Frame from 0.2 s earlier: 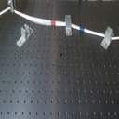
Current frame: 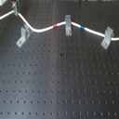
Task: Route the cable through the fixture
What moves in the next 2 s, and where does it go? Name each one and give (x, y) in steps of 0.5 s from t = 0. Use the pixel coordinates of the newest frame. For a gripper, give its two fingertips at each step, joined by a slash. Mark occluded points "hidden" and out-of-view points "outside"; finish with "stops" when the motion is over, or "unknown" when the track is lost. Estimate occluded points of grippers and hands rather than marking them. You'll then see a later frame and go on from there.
white cable with colored bands: (55, 26) (54, 26) (51, 35) (51, 37) (51, 38)
robot gripper: (16, 15)/(19, 14) (16, 11)/(19, 11) (22, 14)/(25, 13) (23, 19)/(25, 18) (23, 22)/(25, 21)

